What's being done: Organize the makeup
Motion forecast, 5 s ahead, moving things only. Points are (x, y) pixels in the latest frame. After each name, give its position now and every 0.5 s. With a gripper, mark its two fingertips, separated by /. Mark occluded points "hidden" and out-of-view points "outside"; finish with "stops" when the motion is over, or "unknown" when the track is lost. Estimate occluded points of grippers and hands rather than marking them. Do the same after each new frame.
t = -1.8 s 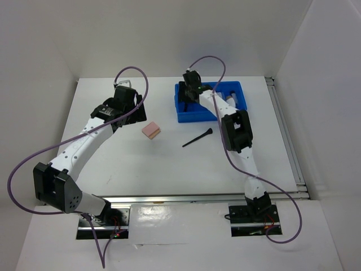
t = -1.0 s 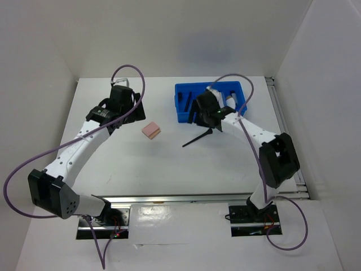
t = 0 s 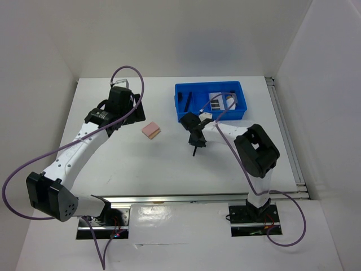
black makeup brush: (198, 140) (193, 109) (187, 99) (187, 99) hidden (187, 99) stops
pink square compact: (151, 129) (151, 129) (151, 129) (151, 129) (151, 129) (151, 129) (151, 129) (151, 129) (150, 125) (158, 110) (195, 90)
robot's left gripper: (124, 118)/(142, 115) (124, 118)/(142, 115) (123, 118)/(142, 115) (124, 119)/(142, 116) (122, 119)/(140, 116) (105, 119)/(124, 111) (104, 122)/(122, 113) (103, 121)/(122, 112) (104, 122)/(122, 113) (103, 120)/(122, 111) (106, 119)/(125, 110)
robot's right gripper: (197, 144)/(198, 145) (197, 119)/(199, 119) (188, 93)/(189, 93) (184, 89)/(190, 89) (175, 89)/(179, 88) (151, 130)/(166, 123) (143, 130)/(156, 120) (145, 134)/(157, 124) (145, 131)/(157, 122) (149, 117)/(162, 109) (188, 89)/(203, 89)

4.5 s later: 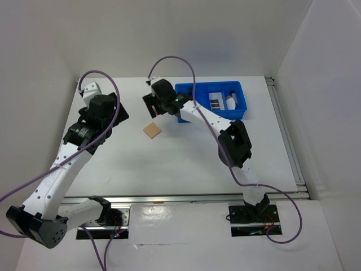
pink square compact: (158, 109) (197, 89) (200, 97) (201, 103) hidden (201, 104) stops
tan square compact: (152, 130) (152, 130) (152, 130) (152, 130) (152, 130) (152, 130) (152, 130) (152, 130) (176, 99) (198, 89) (200, 101)
robot's left gripper: (103, 119)/(122, 110) (106, 119)/(125, 110) (110, 120)/(129, 113) (112, 121)/(130, 113) (109, 119)/(128, 112) (106, 119)/(125, 111) (106, 119)/(125, 111) (106, 119)/(125, 111) (105, 119)/(124, 110) (106, 118)/(125, 110) (109, 119)/(128, 112)
robot's right gripper: (152, 112)/(166, 105) (190, 88)/(205, 89) (193, 96)/(207, 97) (193, 91)/(208, 92) (156, 109)/(172, 102) (148, 134)/(161, 124) (147, 136)/(159, 125) (147, 135)/(156, 127) (155, 106)/(166, 99) (196, 88)/(209, 88) (193, 98)/(208, 98)

